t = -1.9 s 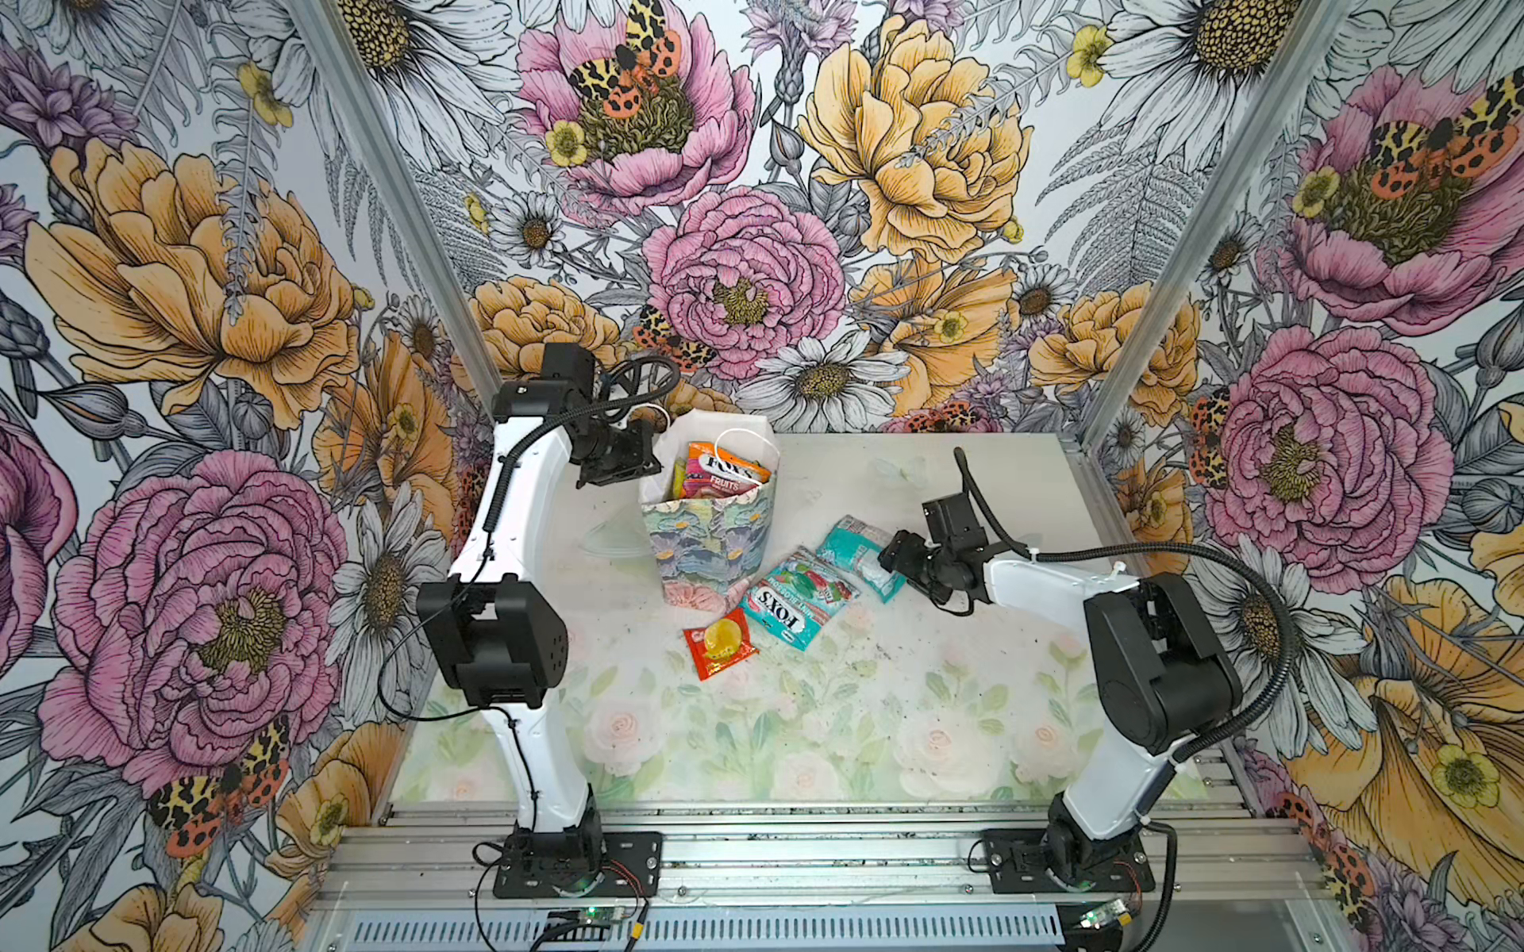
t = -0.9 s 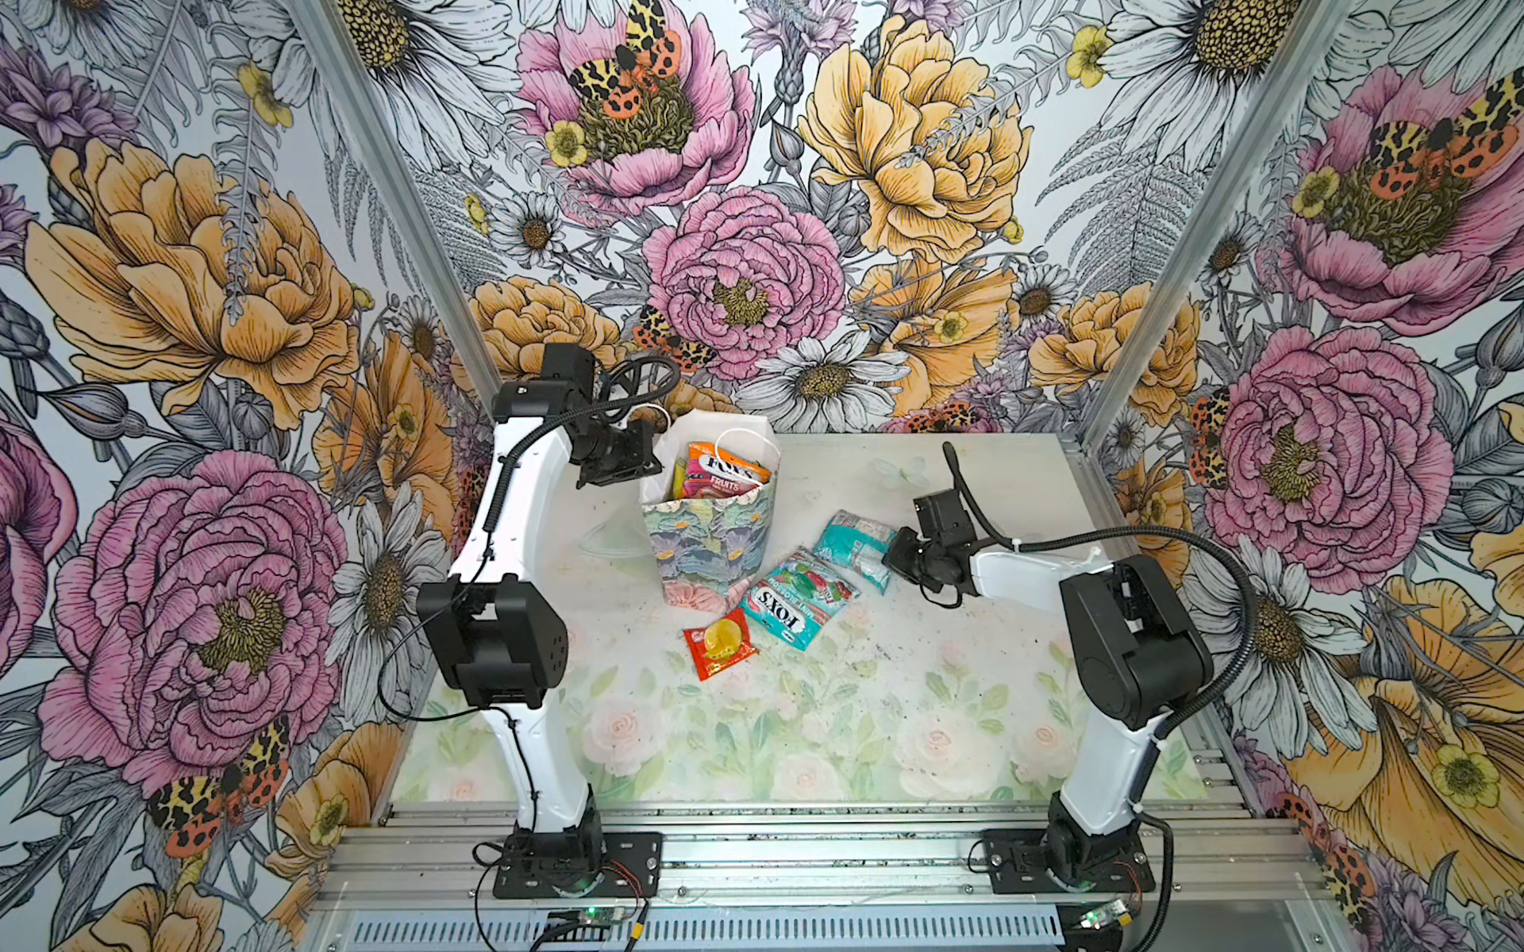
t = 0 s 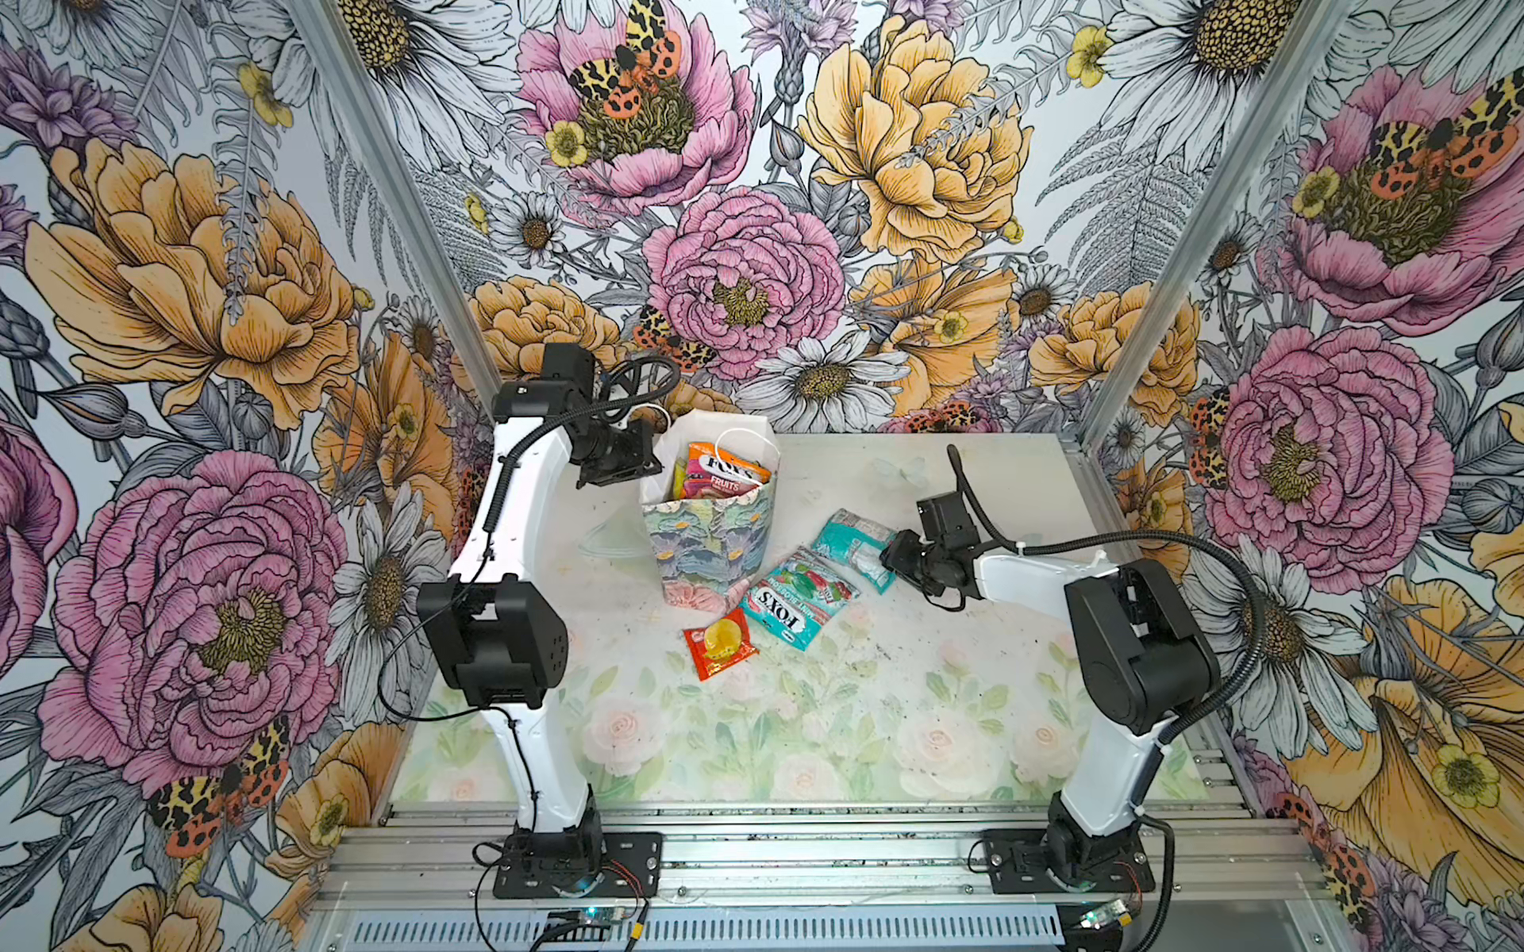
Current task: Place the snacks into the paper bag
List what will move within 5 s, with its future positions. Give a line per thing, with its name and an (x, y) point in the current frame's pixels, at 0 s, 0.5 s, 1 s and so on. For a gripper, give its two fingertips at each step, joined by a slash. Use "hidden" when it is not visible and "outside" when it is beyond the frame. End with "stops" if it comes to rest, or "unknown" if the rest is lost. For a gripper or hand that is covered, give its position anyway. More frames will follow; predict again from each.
teal snack packet: (857, 550) (851, 545) (850, 538) (861, 543) (865, 545) (864, 543) (864, 538) (860, 531) (860, 531) (879, 519) (876, 478)
robot's right gripper: (882, 556)/(904, 570) (882, 554)/(885, 556) (885, 540)/(886, 541) (890, 547)/(912, 562) (855, 561)/(878, 588) (858, 561)/(875, 589) (888, 547)/(902, 577) (894, 534)/(902, 551) (901, 531)/(901, 532) (906, 500)/(906, 500) (887, 453)/(888, 453)

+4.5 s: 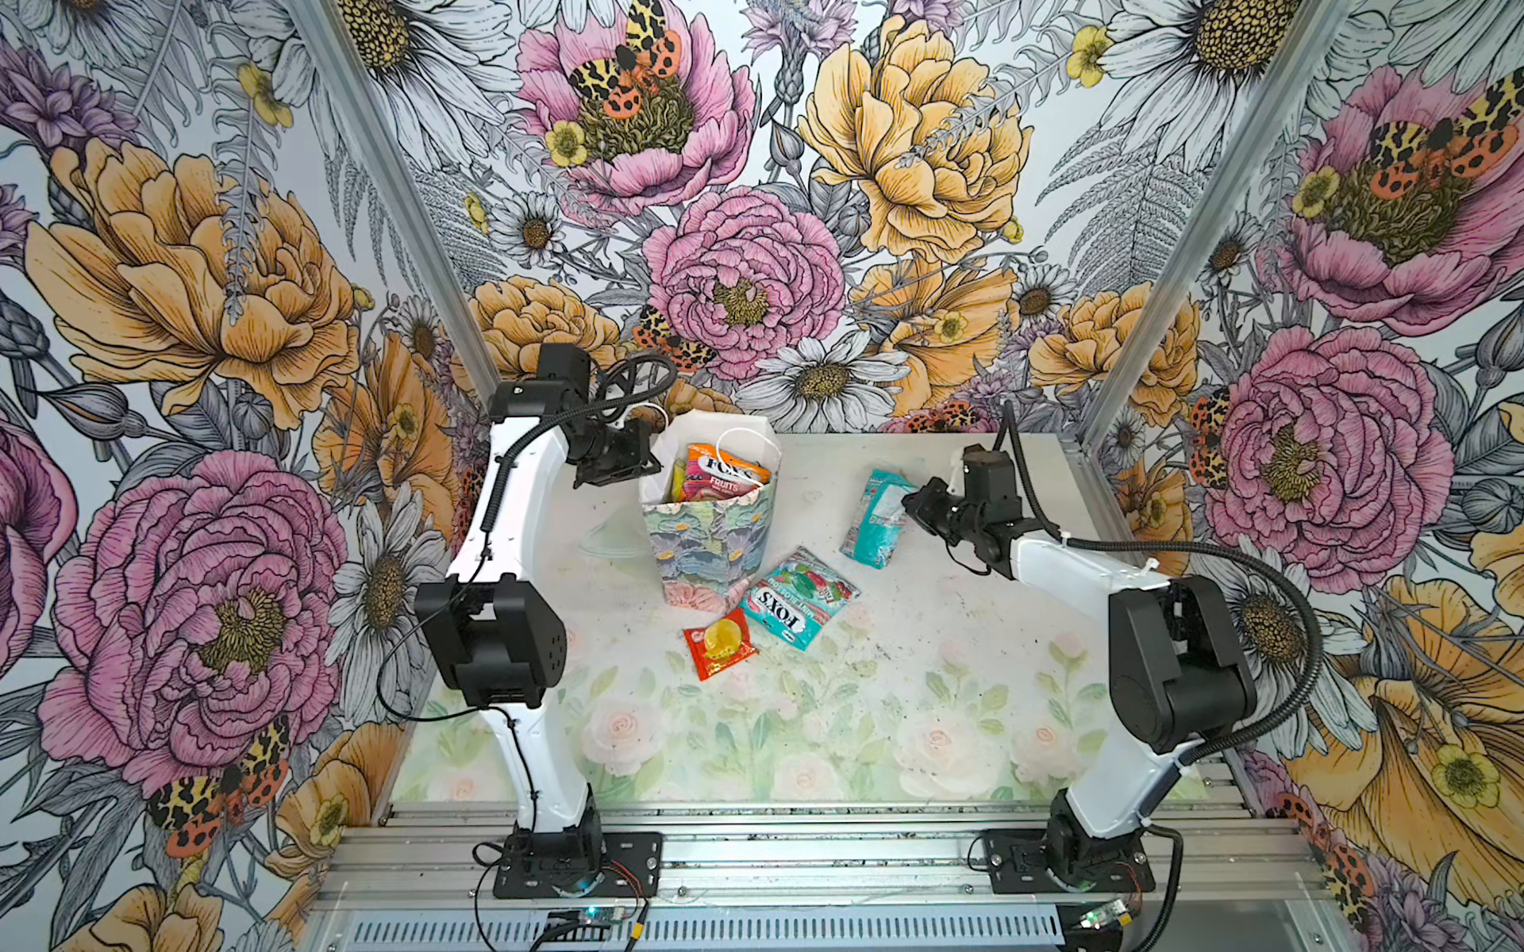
teal snack packet: (879, 519) (876, 478) (853, 378) (796, 349) (742, 347) (709, 376) (693, 393) (697, 414) (708, 438) (706, 459) (706, 466)
robot's right gripper: (906, 500)/(906, 500) (887, 453)/(888, 453) (857, 357)/(857, 357) (795, 318)/(796, 318) (743, 324)/(744, 325) (712, 350)/(713, 350) (689, 373)/(690, 373) (684, 390)/(685, 390) (705, 408)/(705, 408) (702, 435)/(703, 435) (708, 445)/(709, 445)

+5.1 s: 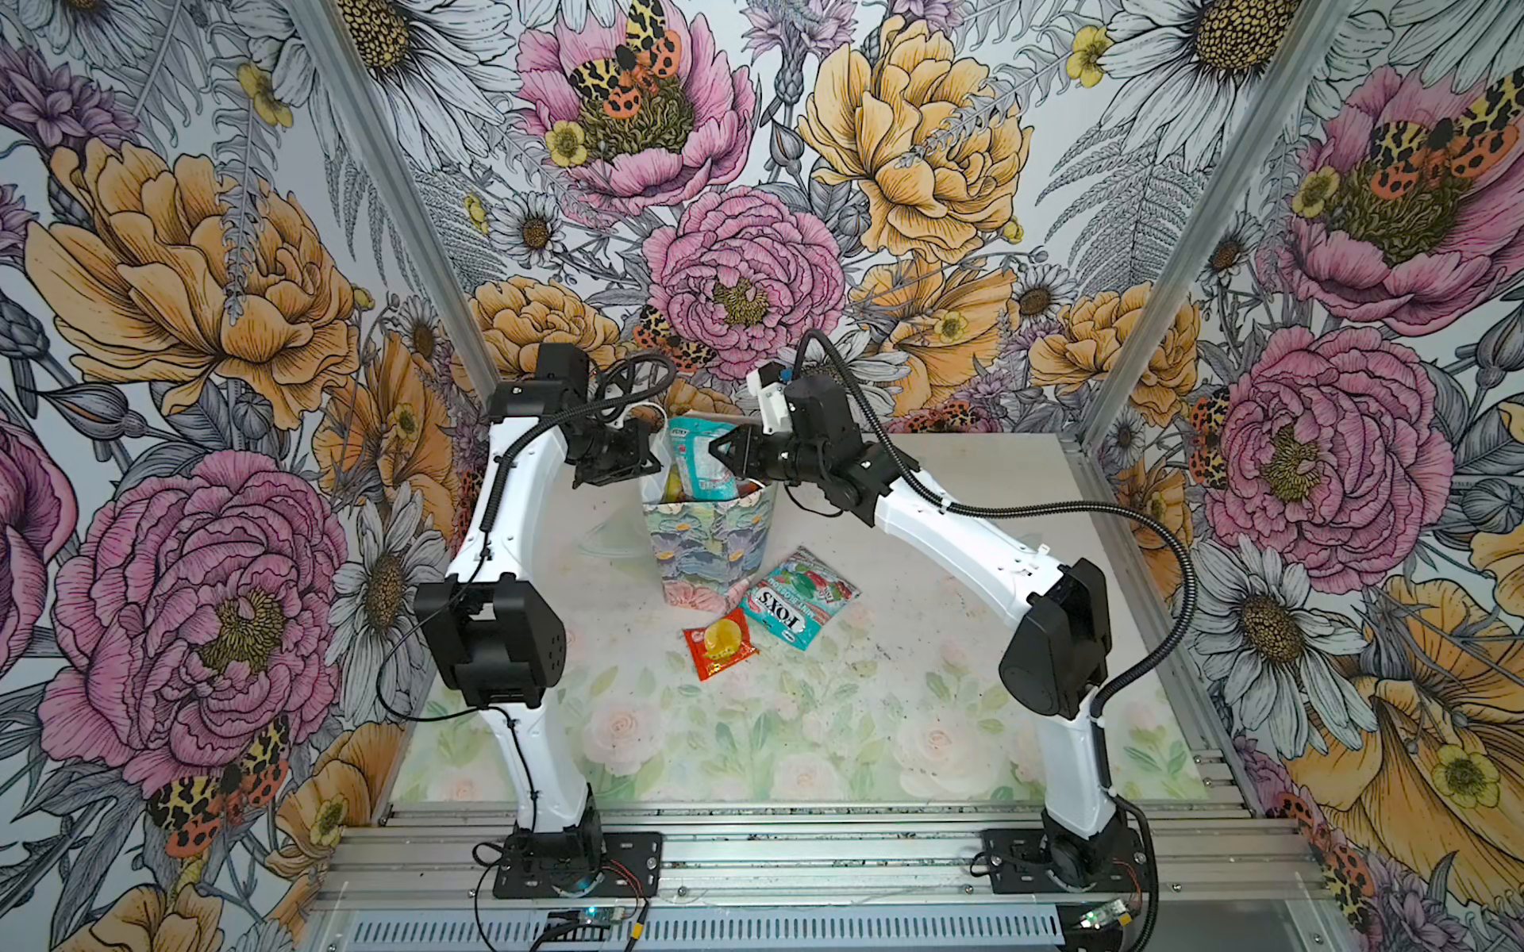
teal snack packet: (707, 466) (724, 478) (722, 480) (722, 481) (723, 481) (726, 481) (724, 486) (735, 488) (748, 488) stops
robot's right gripper: (713, 445)/(722, 446) (743, 412)/(778, 421) (769, 423)/(794, 424) (771, 456)/(799, 454) (784, 460)/(785, 460) (777, 445)/(778, 445) (776, 441)/(800, 437) (775, 404)/(792, 398) (791, 457)/(804, 448) stops

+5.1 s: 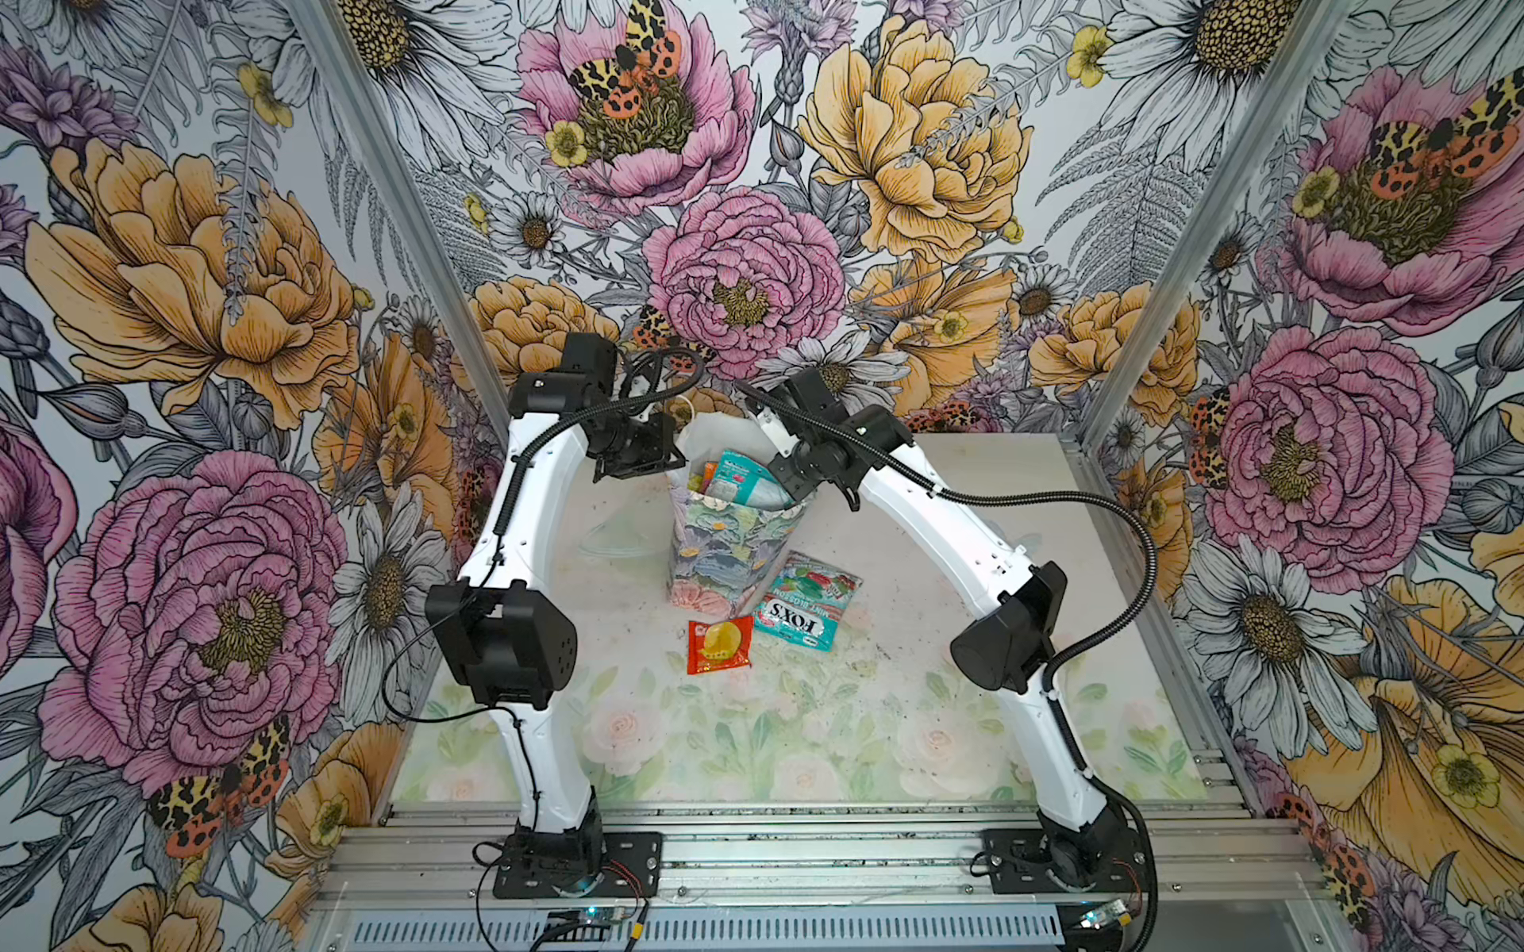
robot's right gripper: (791, 466)/(799, 459) (788, 457)/(789, 456) (776, 456)/(777, 456) (777, 433)/(795, 423) (781, 439)/(799, 428) (788, 463)/(804, 450) (790, 474)/(801, 464) (788, 463)/(789, 462) (772, 459)/(773, 459) (770, 444)/(770, 443) (775, 437)/(776, 437)

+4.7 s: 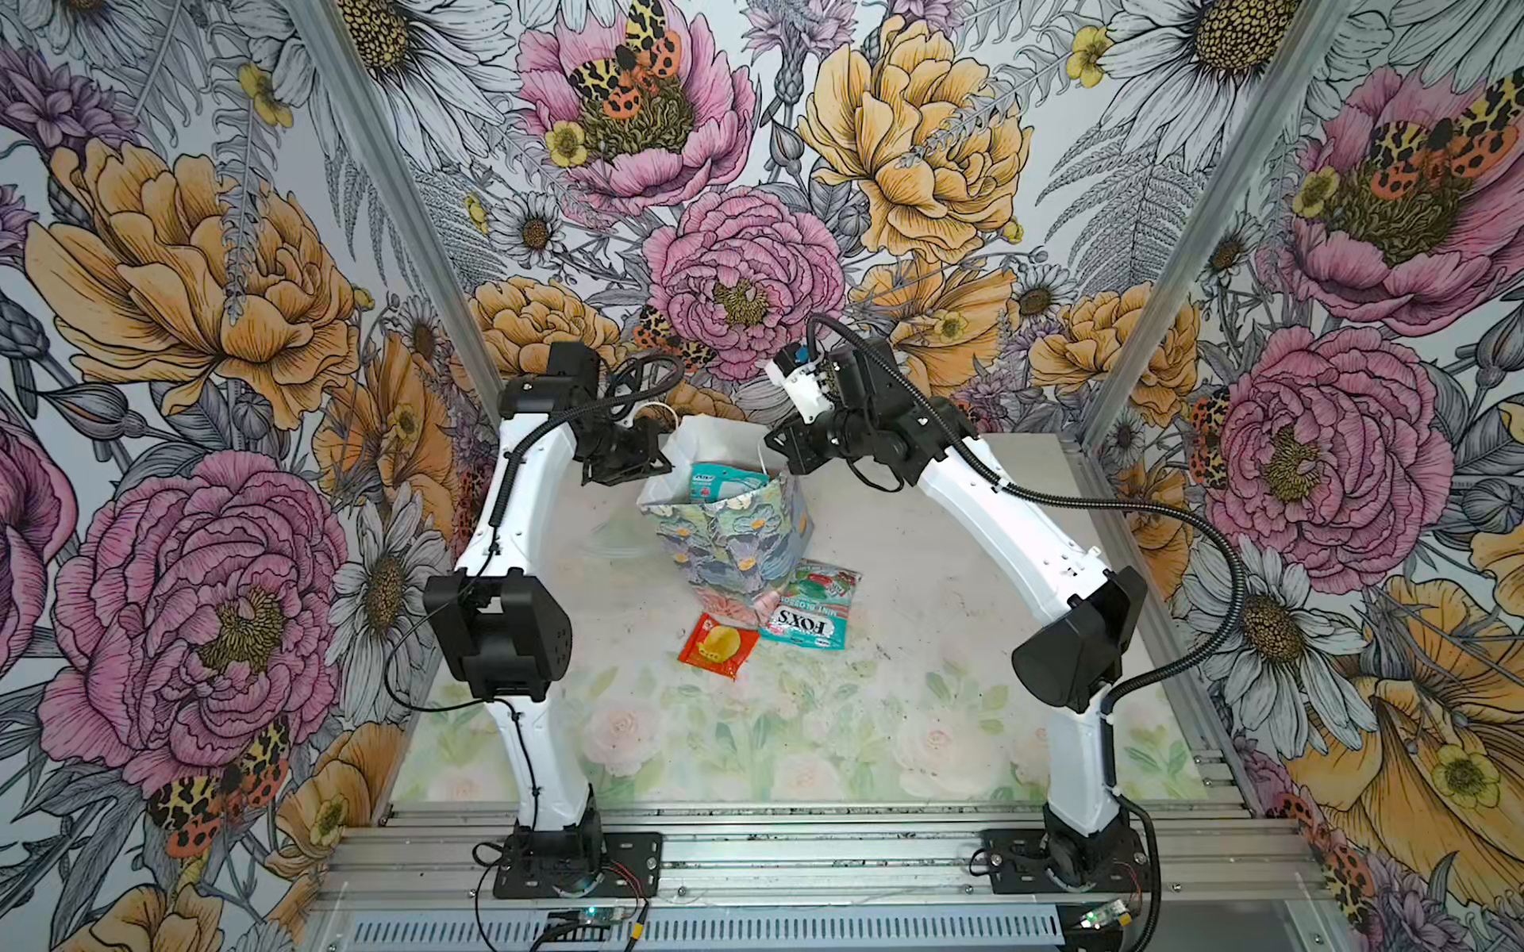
teal Fox's candy packet: (810, 605) (810, 605) (810, 605) (810, 605) (810, 605) (810, 605) (820, 592) (875, 531) (875, 404) (800, 375) (756, 393)
robot's right gripper: (771, 438)/(772, 437) (778, 428)/(782, 427) (813, 377)/(842, 369) (855, 537)/(890, 544) (835, 587)/(866, 600) (830, 606)/(854, 616) (838, 598)/(839, 598) (891, 526)/(891, 526) (901, 377)/(902, 378) (810, 358)/(811, 358) (748, 376)/(749, 376)

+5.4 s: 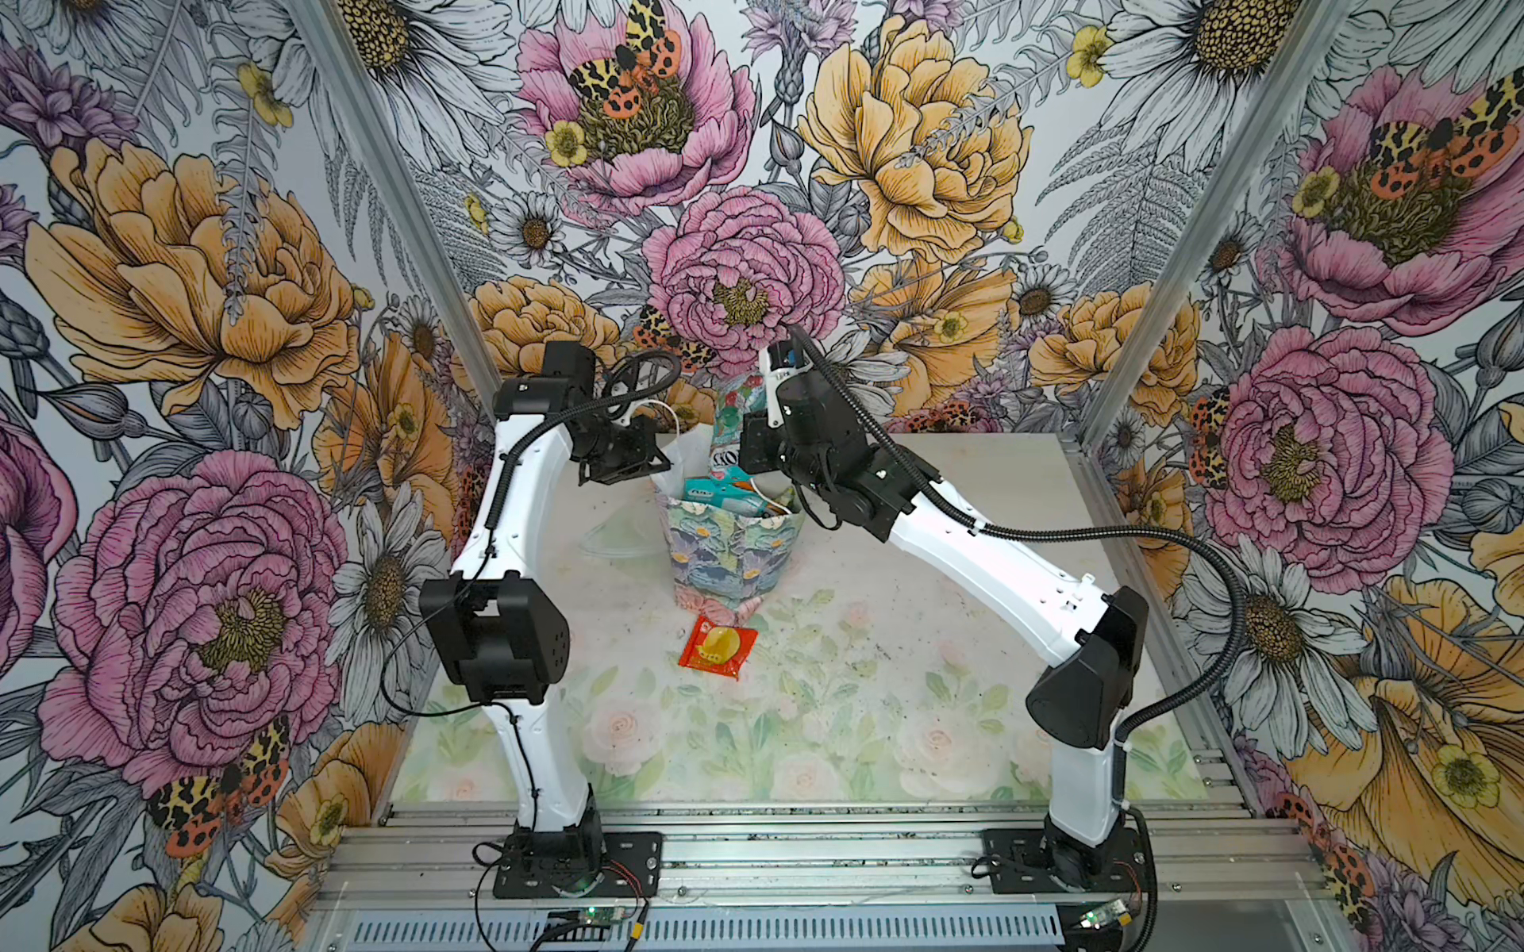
teal Fox's candy packet: (738, 431) (717, 462) (736, 500) stops
robot's right gripper: (745, 419)/(747, 419) (730, 444)/(731, 444) (744, 417)/(779, 418) (776, 439)/(795, 440) (748, 472)/(776, 476) (748, 473)/(777, 479) (744, 454)/(763, 458) (761, 436)/(776, 438) (808, 466)/(836, 472) (763, 621)/(792, 624) (734, 636)/(761, 638)

